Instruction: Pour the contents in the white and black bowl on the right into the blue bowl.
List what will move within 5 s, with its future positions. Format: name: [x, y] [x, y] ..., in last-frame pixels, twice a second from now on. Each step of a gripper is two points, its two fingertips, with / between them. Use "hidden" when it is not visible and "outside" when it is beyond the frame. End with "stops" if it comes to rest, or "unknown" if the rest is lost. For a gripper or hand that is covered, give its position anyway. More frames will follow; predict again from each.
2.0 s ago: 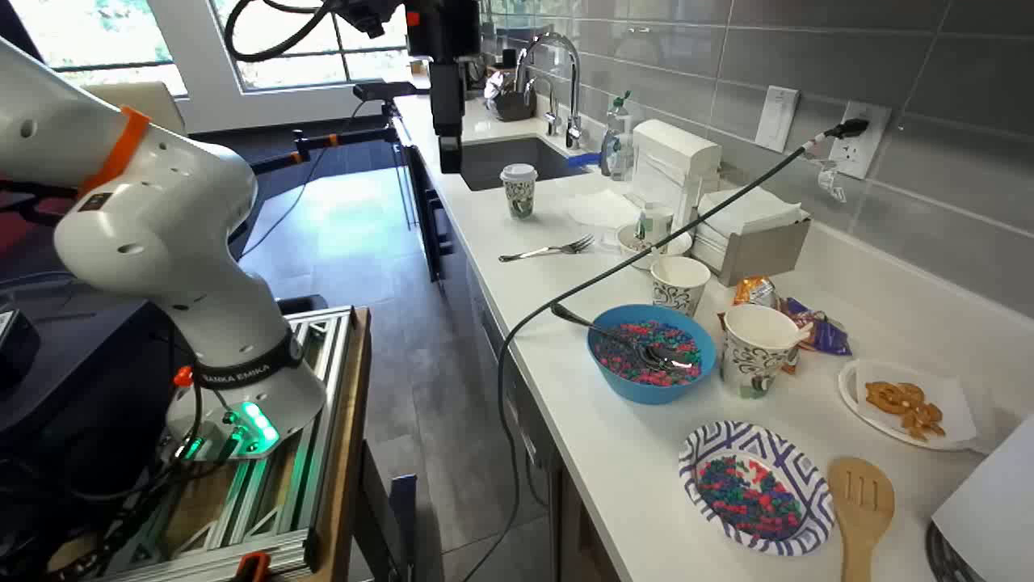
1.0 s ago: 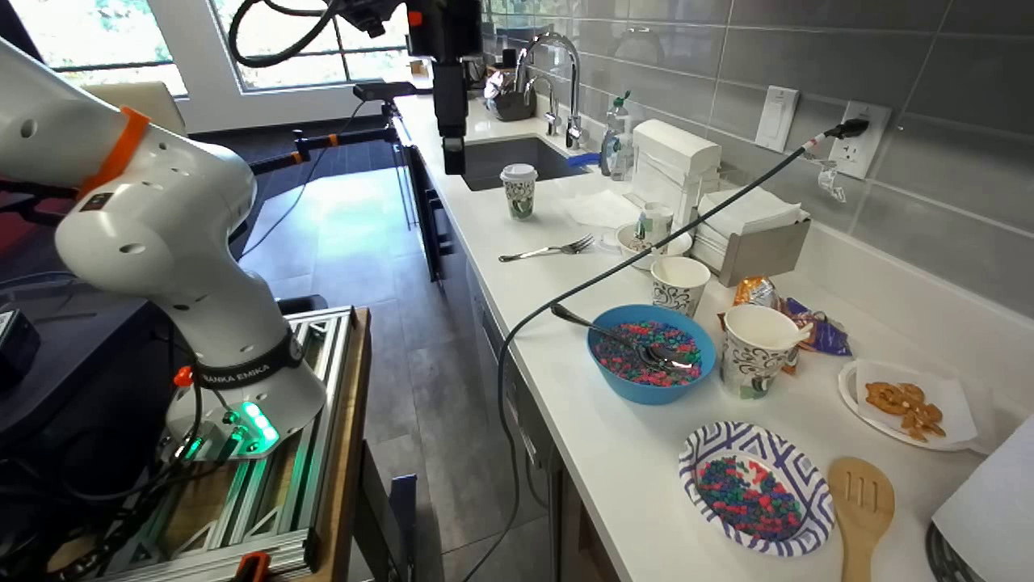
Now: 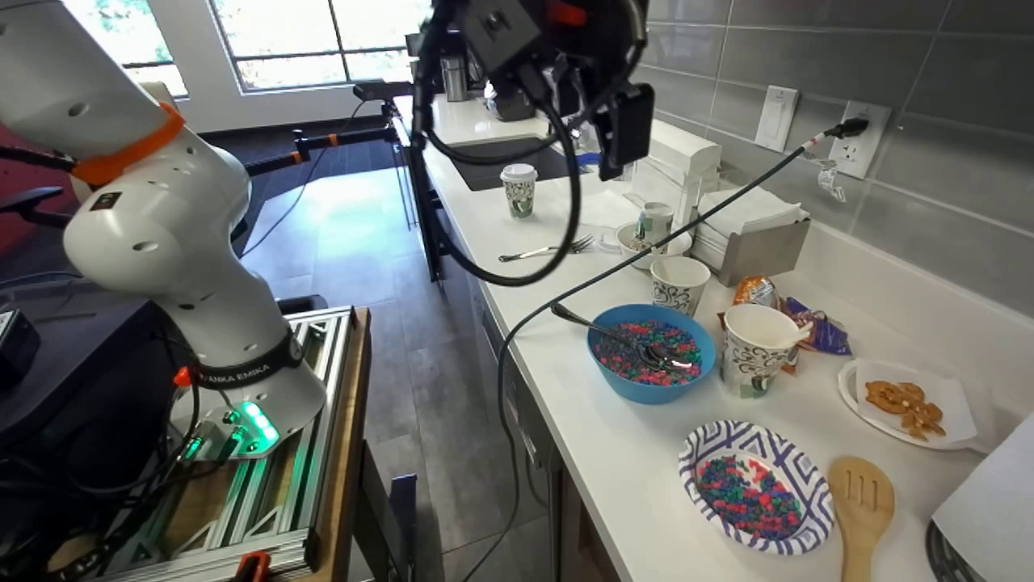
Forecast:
gripper: [609, 179]/[569, 120] [627, 250]/[598, 172] [636, 262]/[607, 184] [663, 269]/[626, 192] [723, 342]/[687, 262] [764, 414]/[735, 328] [787, 471]/[769, 374] [801, 499]/[786, 399] [796, 519]/[780, 422] [800, 554]/[781, 451] [795, 567]/[777, 466]

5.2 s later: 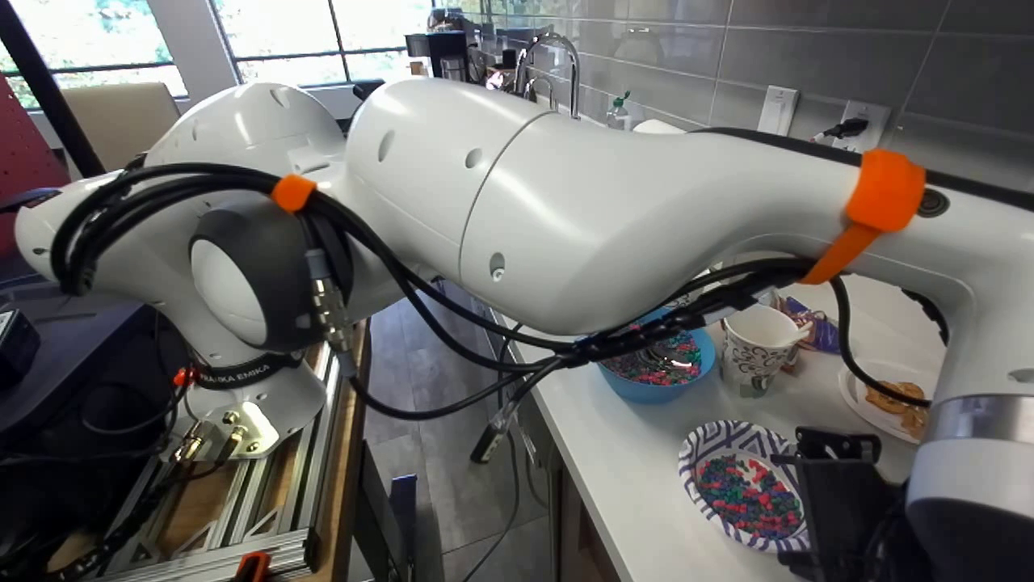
white and black patterned paper bowl: [755, 488] [753, 487] [750, 478] [741, 457] [730, 440] [721, 440] [717, 446] [714, 447] [755, 457] [779, 465] [779, 471]
pile of colorful beads: [750, 496] [749, 495] [745, 487] [736, 467] [724, 449] [714, 443] [707, 442] [704, 447] [741, 449] [764, 448] [765, 450]
gripper: [794, 569]/[775, 469] [780, 561]/[765, 471] [783, 543]/[771, 475] [783, 515]/[778, 487] [770, 485]/[770, 483] [757, 449]/[757, 448] [754, 451]/[754, 450] [746, 464]/[746, 463] [797, 505]/[797, 504] [817, 521]/[818, 503] [813, 554]/[815, 482]

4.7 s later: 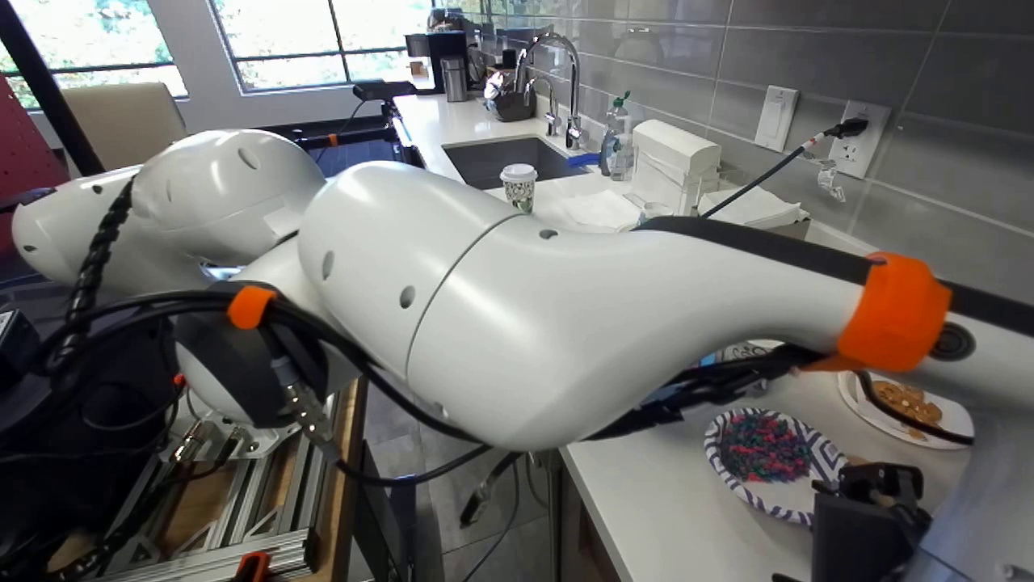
white and black patterned paper bowl: [779, 467] [779, 472] [777, 469] [777, 464] [783, 456] [788, 458] [794, 453] [795, 438] [802, 428] stops
pile of colorful beads: [764, 448] [766, 451] [765, 450] [766, 447] [772, 444] [778, 452] [786, 449] [787, 437] [796, 427] [803, 425] [805, 423]
gripper: [815, 531]/[816, 494] [812, 562]/[814, 475] [803, 548]/[803, 459] [791, 521]/[791, 476] [788, 512]/[788, 507] [788, 518]/[788, 516] [804, 519]/[804, 517] [803, 494]/[802, 493] [821, 489]/[821, 487] [833, 491]/[833, 489] [836, 489]/[836, 487]

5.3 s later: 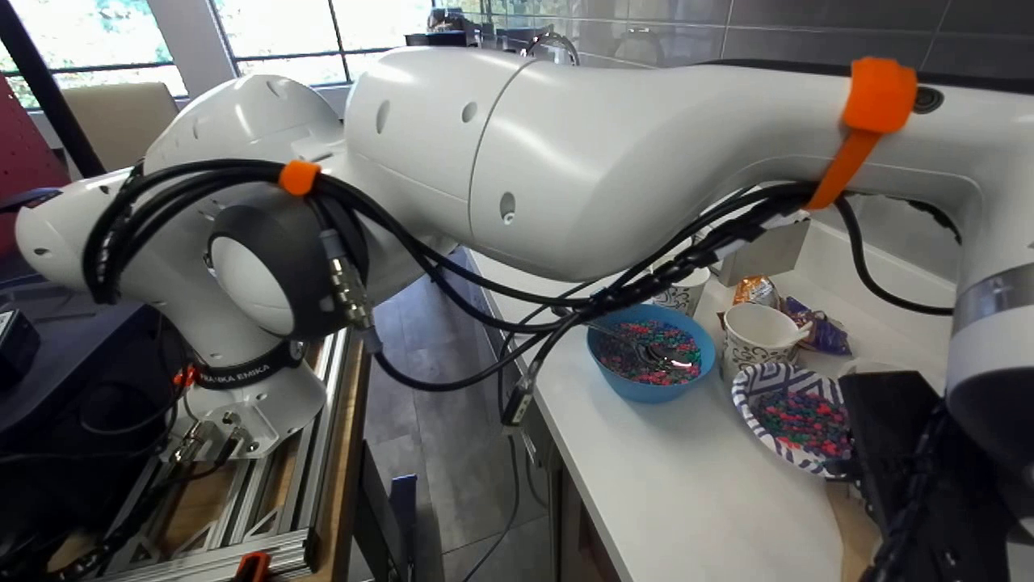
white and black patterned paper bowl: [805, 422] [799, 437] [794, 452] [793, 454] [774, 447] [742, 441] [712, 445] [711, 440] [705, 377] [700, 339] [693, 331]
pile of colorful beads: [803, 422] [798, 436] [792, 451] [790, 451] [769, 443] [737, 438] [708, 441] hidden hidden hidden hidden
gripper: [831, 482]/[831, 480] [828, 477]/[827, 475] [833, 508]/[832, 506] [840, 500]/[839, 499] [819, 493]/[817, 492] [769, 478]/[768, 477] [735, 495]/[734, 493] [730, 501]/[729, 499] [727, 426]/[727, 425] [726, 368]/[725, 367] [716, 368]/[715, 367]

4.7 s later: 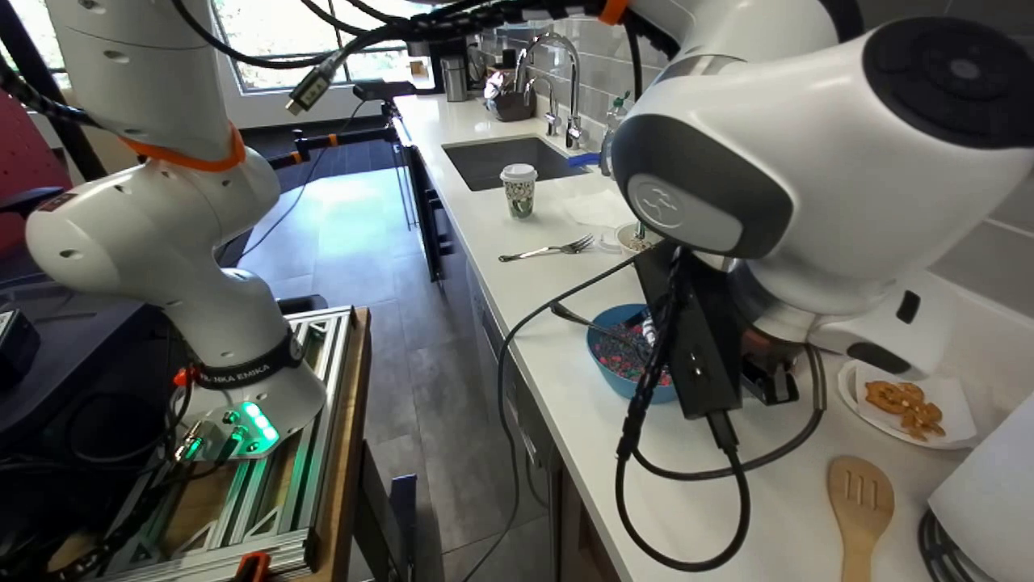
white and black patterned paper bowl: [700, 331] [687, 331] [680, 331] [679, 327] [680, 320] [683, 319] [685, 314] [677, 314] [664, 314] stops
gripper: [727, 369]/[727, 368] [704, 365]/[704, 364] [693, 357]/[693, 356] [695, 353]/[694, 352] [697, 336]/[696, 335] [698, 324]/[697, 323] [700, 315]/[700, 314] [688, 310]/[688, 309] [672, 305]/[672, 304] [672, 296]/[672, 296] [672, 296]/[671, 296]

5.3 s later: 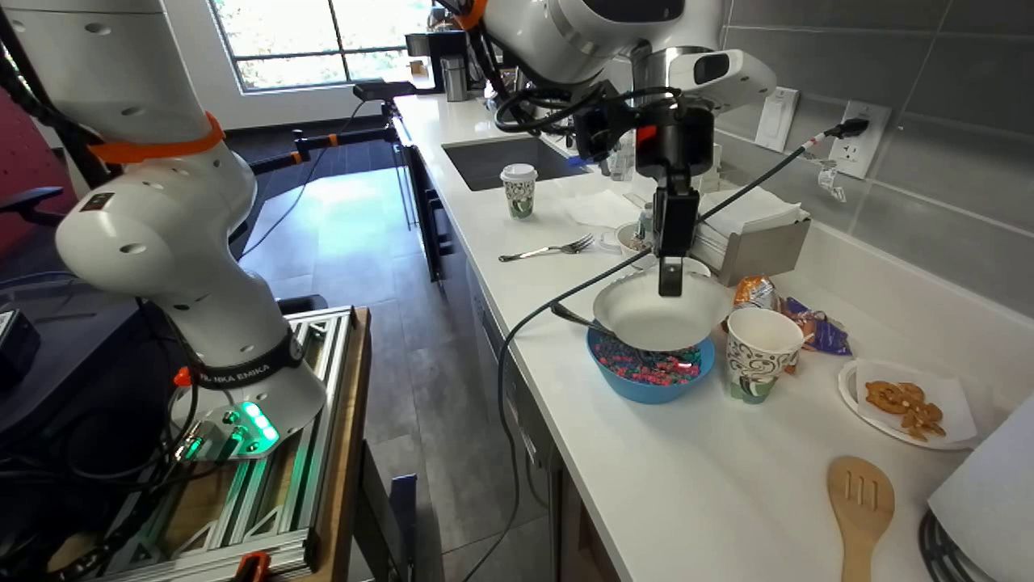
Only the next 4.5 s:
white and black patterned paper bowl: [662, 310] [658, 286] [657, 276] [675, 274] [691, 266] [679, 244] [674, 232] [682, 217] [709, 242] [735, 303]
gripper: [672, 295]/[672, 295] [669, 265]/[669, 265] [660, 249]/[660, 250] [689, 245]/[689, 246] [707, 241]/[707, 242] [693, 200]/[693, 201] [687, 186]/[687, 187] [696, 155]/[695, 156] [720, 192]/[720, 193] [750, 275]/[750, 275]

